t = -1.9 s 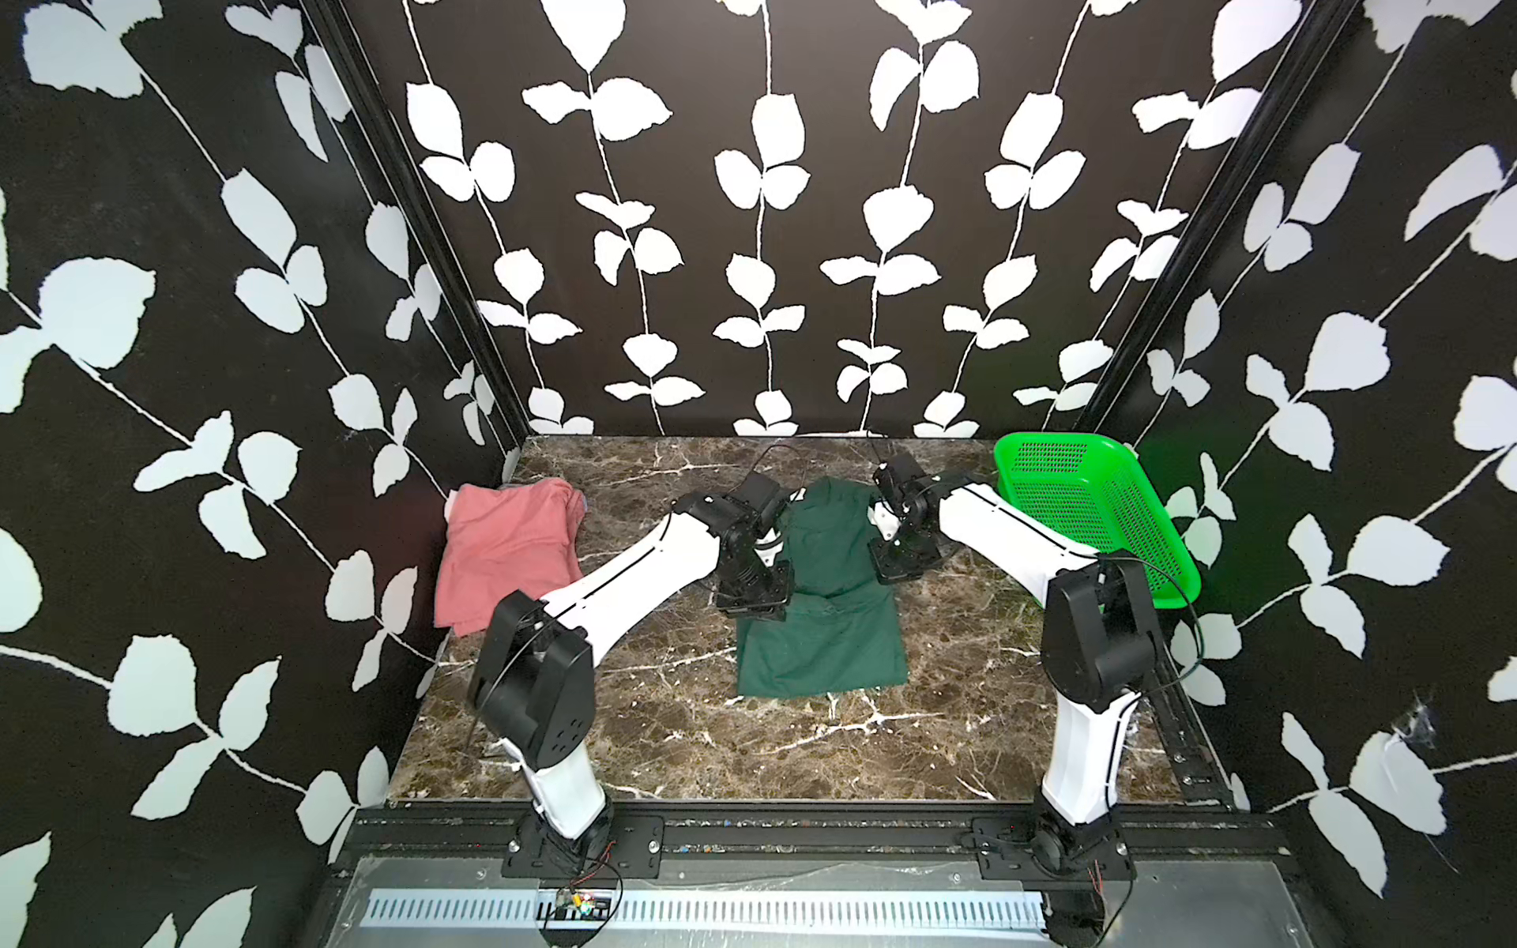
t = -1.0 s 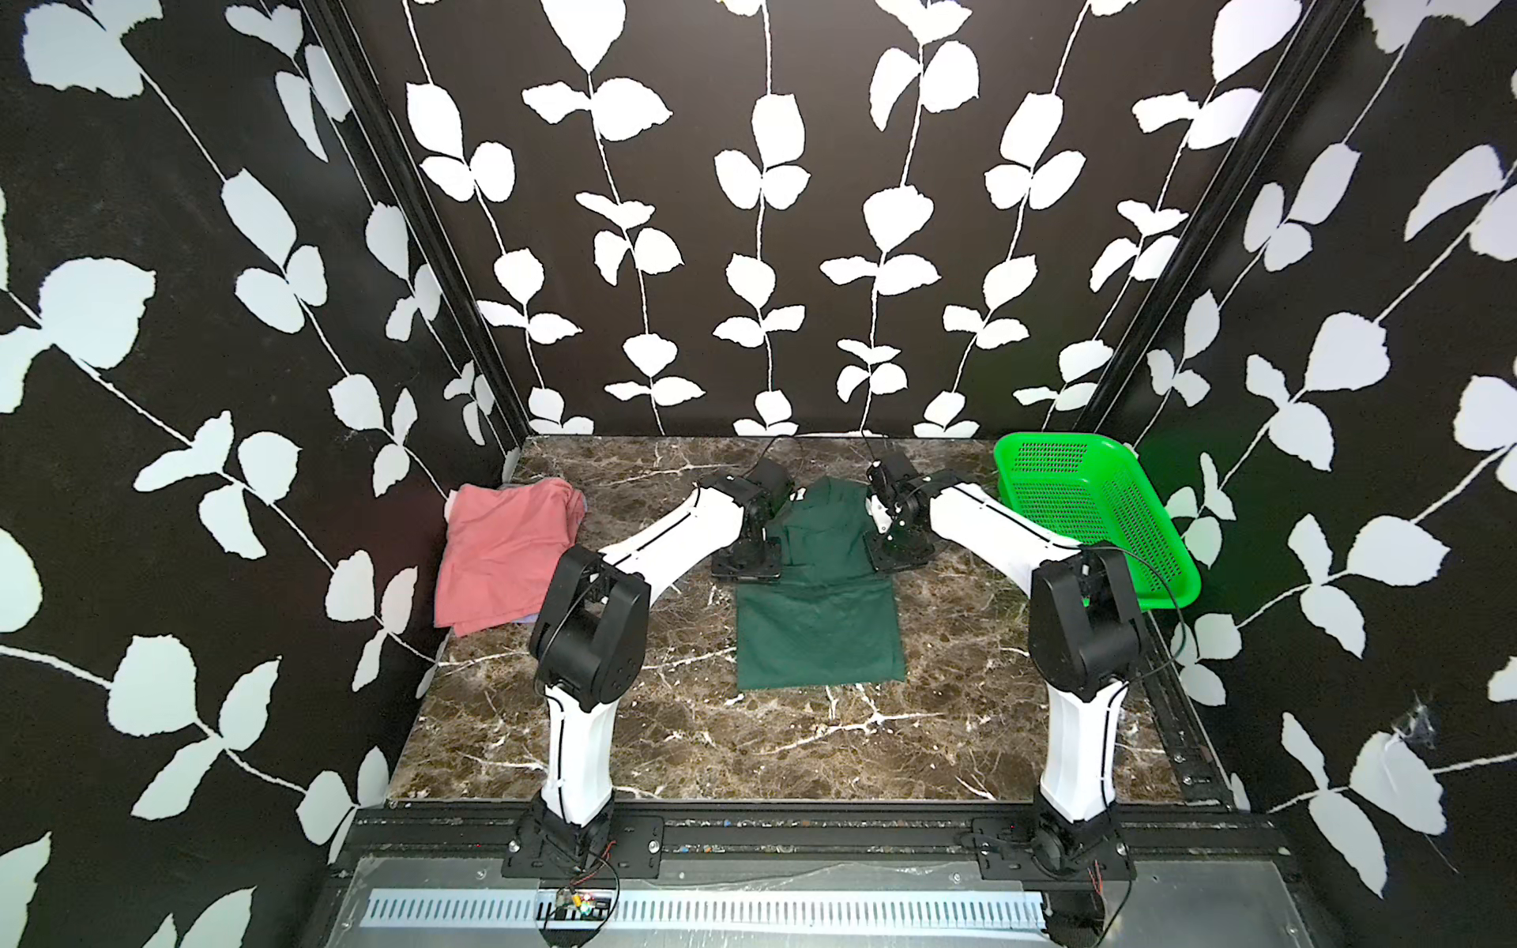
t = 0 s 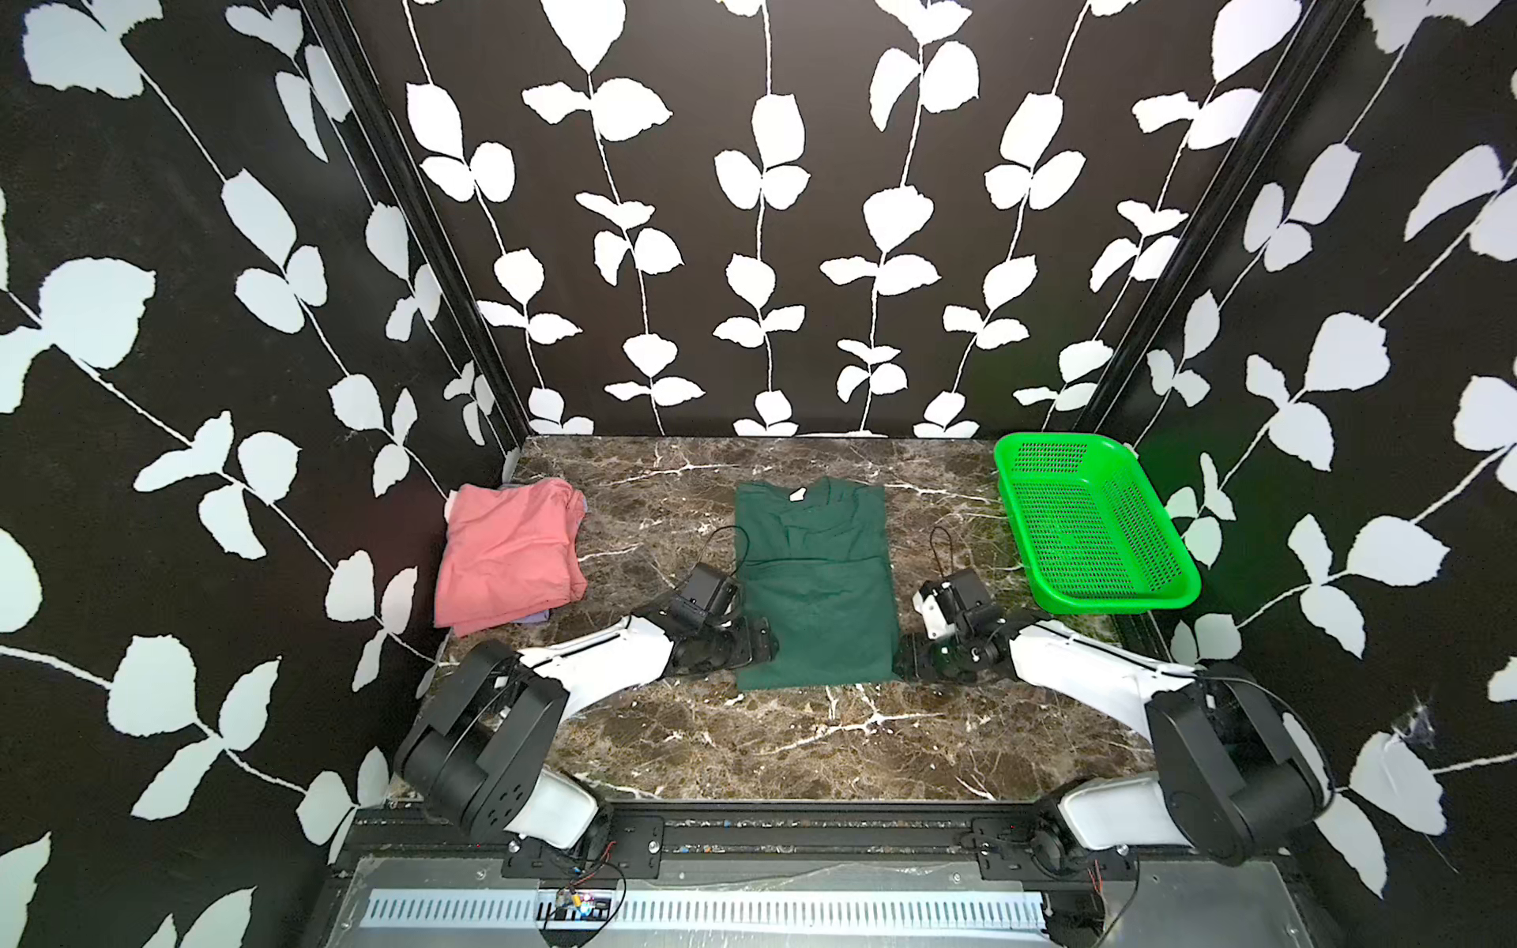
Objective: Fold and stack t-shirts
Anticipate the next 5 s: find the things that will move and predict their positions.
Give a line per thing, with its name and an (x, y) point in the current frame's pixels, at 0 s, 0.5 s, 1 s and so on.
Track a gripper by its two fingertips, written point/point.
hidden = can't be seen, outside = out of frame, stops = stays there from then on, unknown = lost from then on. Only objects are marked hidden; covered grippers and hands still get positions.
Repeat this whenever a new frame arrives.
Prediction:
dark green t-shirt: (815, 588) (815, 588) (815, 588) (818, 597) (826, 618) (820, 626) (818, 622) (819, 613) stops
left gripper: (766, 630)/(773, 656) (761, 638)/(768, 668) (763, 642)/(770, 671) (749, 687)/(749, 692) (747, 673)/(747, 677) (738, 664)/(738, 669) (748, 618)/(748, 623) (748, 574)/(748, 578) (746, 527)/(750, 544) (748, 506)/(758, 531) (749, 520)/(759, 544)
right gripper: (901, 640)/(898, 673) (896, 638)/(889, 666) (891, 640)/(879, 666) (894, 678)/(894, 683) (910, 699)/(910, 703) (913, 683)/(913, 687) (894, 625)/(894, 630) (890, 582)/(890, 587) (879, 543)/(875, 562) (880, 529)/(871, 558) (891, 546)/(883, 574)

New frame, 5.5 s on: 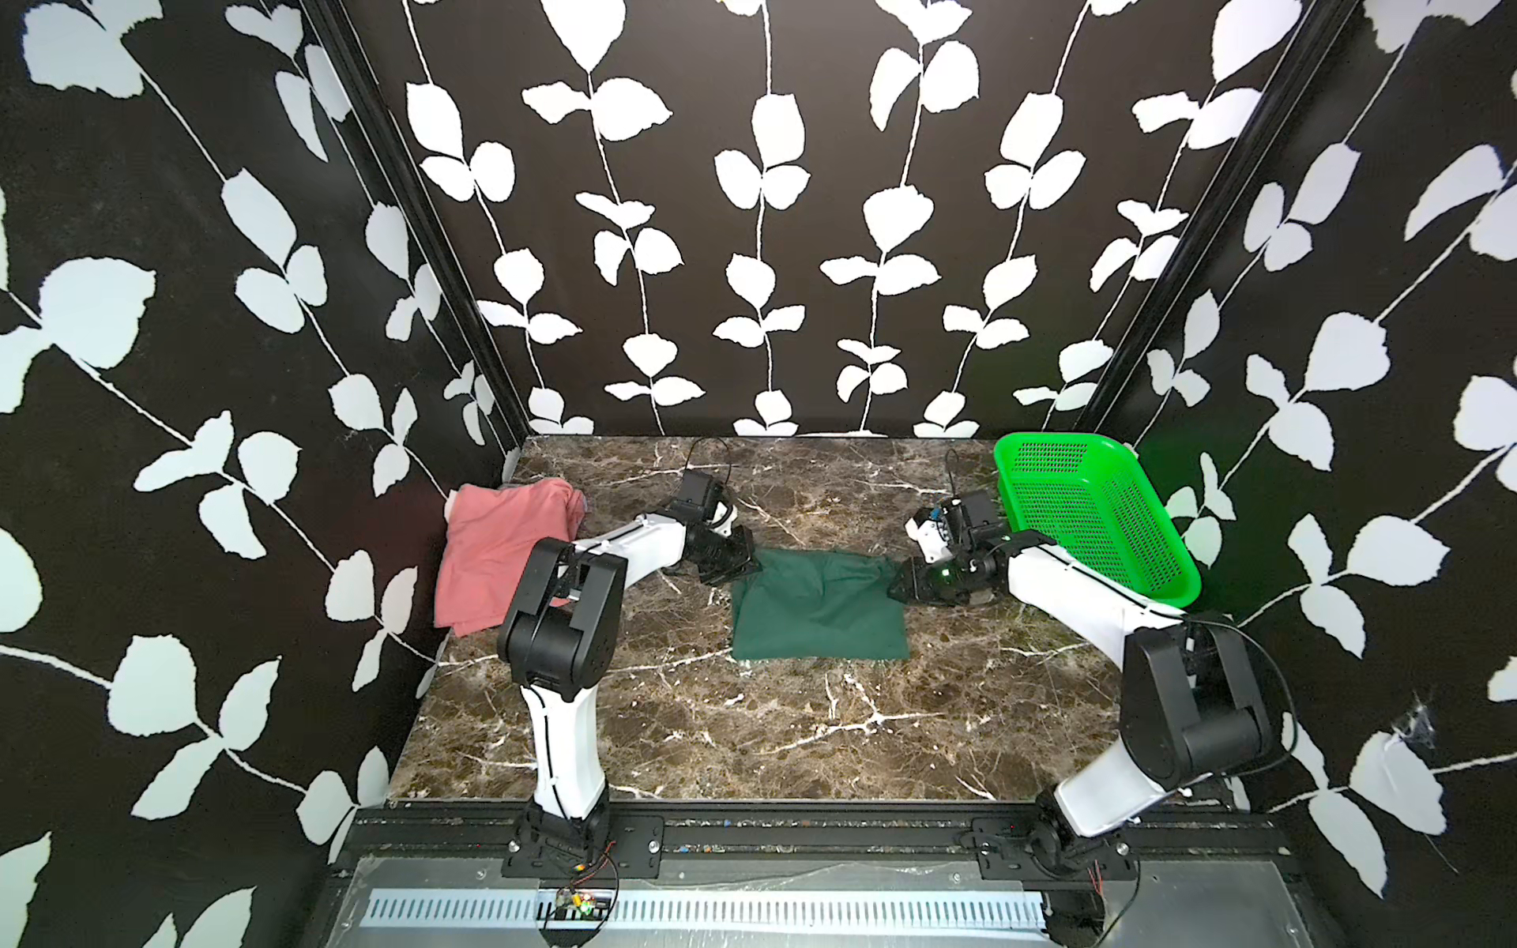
dark green t-shirt: (818, 604) (818, 603) (818, 602) (817, 602) (813, 602) (815, 600) (815, 607) (807, 602) (789, 613) (770, 628) (770, 626)
left gripper: (749, 540)/(756, 566) (746, 549)/(750, 569) (742, 557)/(744, 571) (790, 552)/(790, 557) (782, 576)/(782, 583) (747, 571)/(747, 588) (744, 559)/(744, 597) (707, 610)/(719, 636) (684, 626)/(700, 648) (683, 628)/(698, 654) (707, 637)/(717, 665)
right gripper: (898, 566)/(894, 595) (891, 564)/(888, 584) (884, 562)/(882, 574) (861, 566)/(861, 570) (863, 562)/(863, 566) (865, 564)/(865, 571) (858, 638)/(860, 642) (843, 636)/(845, 641) (803, 655)/(805, 660) (741, 638)/(745, 646) (786, 582)/(782, 607)

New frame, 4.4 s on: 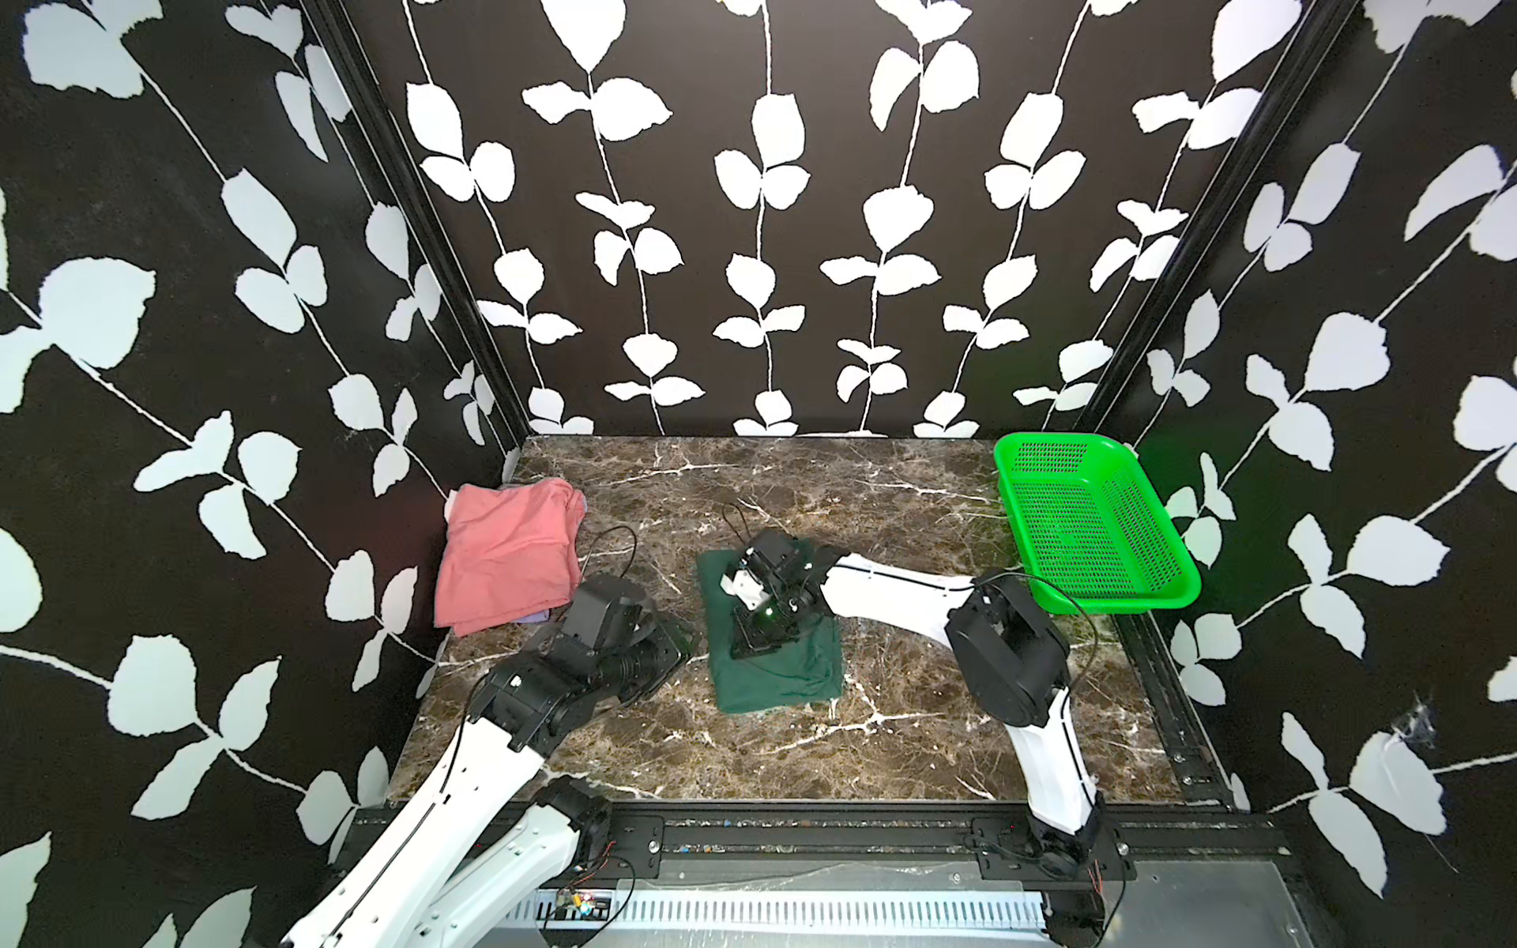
dark green t-shirt: (770, 628) (770, 626) (770, 626) (770, 626) (773, 626) (772, 624) (761, 625) (705, 602) (623, 595) (562, 564) (541, 549)
left gripper: (678, 626)/(694, 652) (702, 635)/(713, 663) (707, 599)/(718, 629) (725, 584)/(737, 611) (739, 593)/(752, 616) (750, 605)/(758, 618) (735, 619)/(737, 623) (698, 570)/(698, 575) (631, 543)/(631, 547) (552, 522)/(552, 527) (514, 512)/(514, 517)
right gripper: (732, 649)/(737, 654) (777, 593)/(775, 615) (796, 604)/(793, 623) (799, 617)/(796, 632) (794, 617)/(791, 630) (789, 616)/(787, 628) (792, 613)/(787, 629) (819, 610)/(817, 636) (885, 632)/(883, 660) (880, 641)/(877, 675) (881, 648)/(880, 683)

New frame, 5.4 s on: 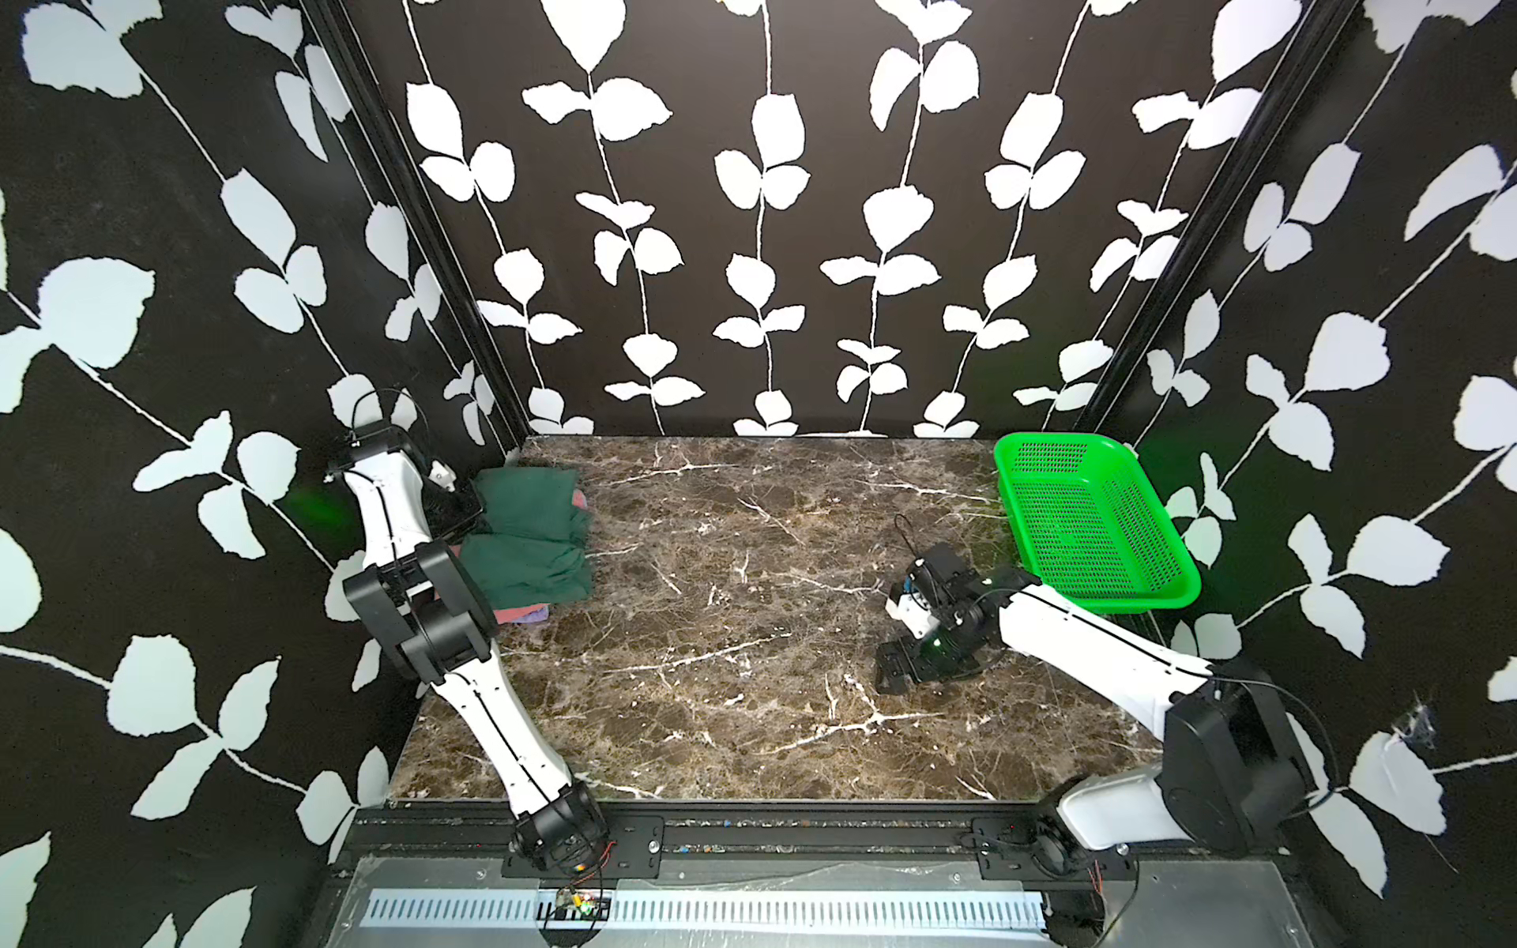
left gripper: (483, 505)/(483, 510) (477, 498)/(487, 511) (480, 495)/(492, 519) (515, 501)/(503, 538) (524, 490)/(523, 503) (502, 496)/(504, 509) (501, 521)/(505, 547) (493, 533)/(496, 551) (493, 544)/(498, 556) (480, 518)/(488, 540) (540, 530)/(564, 560)
right gripper: (882, 654)/(882, 690) (878, 654)/(878, 691) (873, 653)/(872, 691) (868, 650)/(865, 688) (876, 664)/(872, 702) (873, 664)/(870, 702) (875, 667)/(871, 705) (874, 661)/(869, 699) (871, 655)/(866, 693) (868, 657)/(864, 695) (915, 581)/(918, 615)

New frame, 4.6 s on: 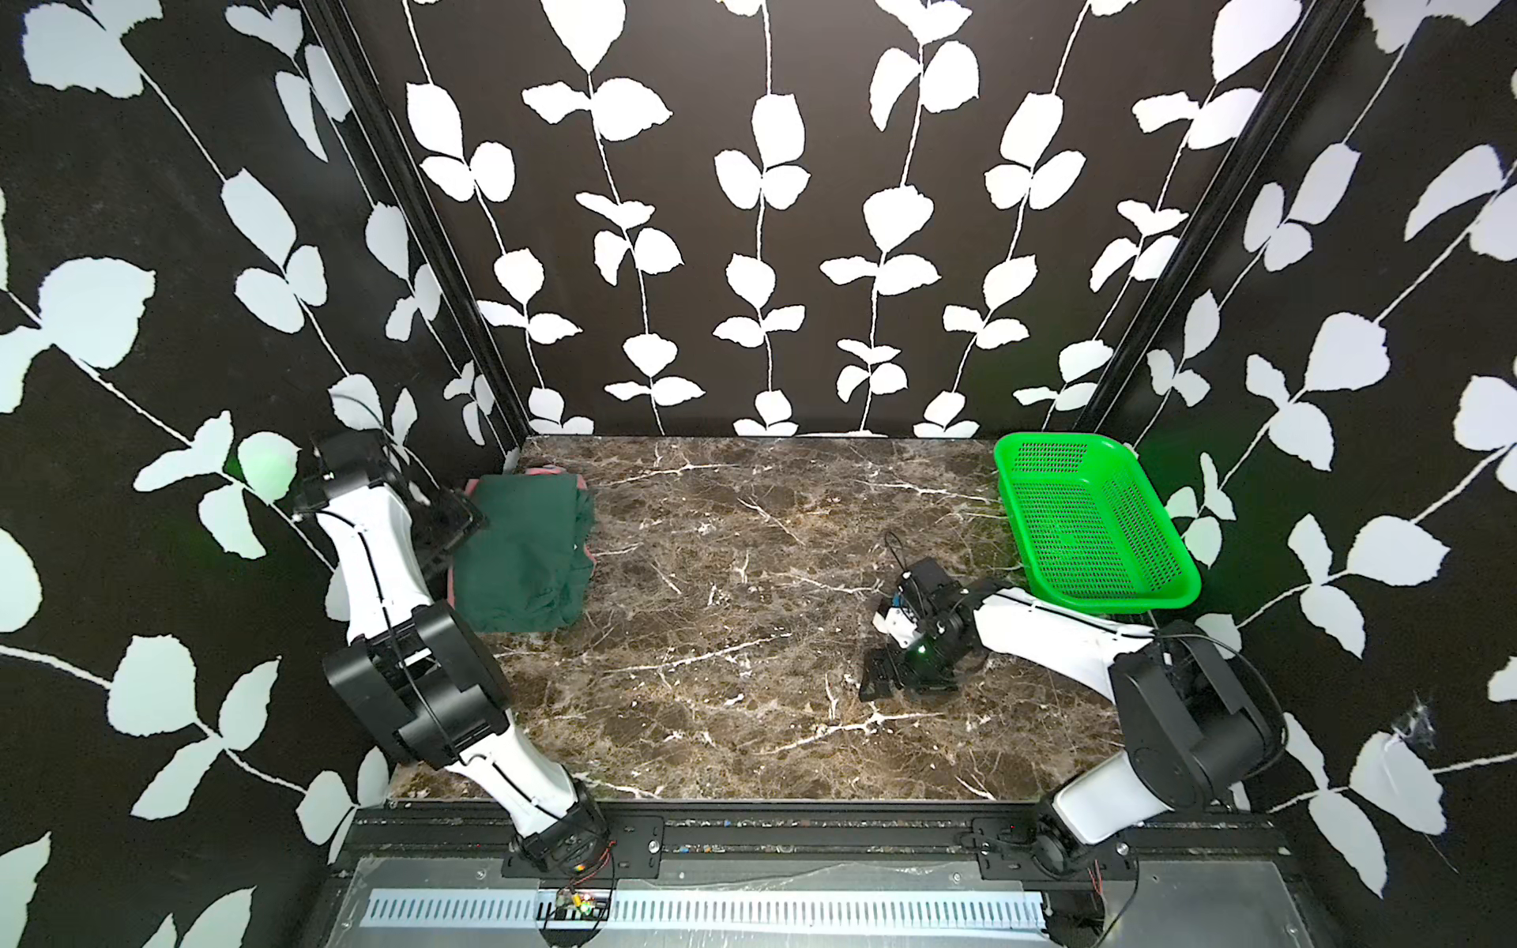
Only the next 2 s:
left gripper: (469, 500)/(479, 524) (557, 538)/(585, 569) (618, 566)/(627, 594) (652, 592)/(654, 623) (645, 569)/(647, 602)
right gripper: (868, 659)/(863, 697) (927, 562)/(932, 595) (980, 554)/(983, 589) (974, 574)/(977, 609) (977, 574)/(979, 609)

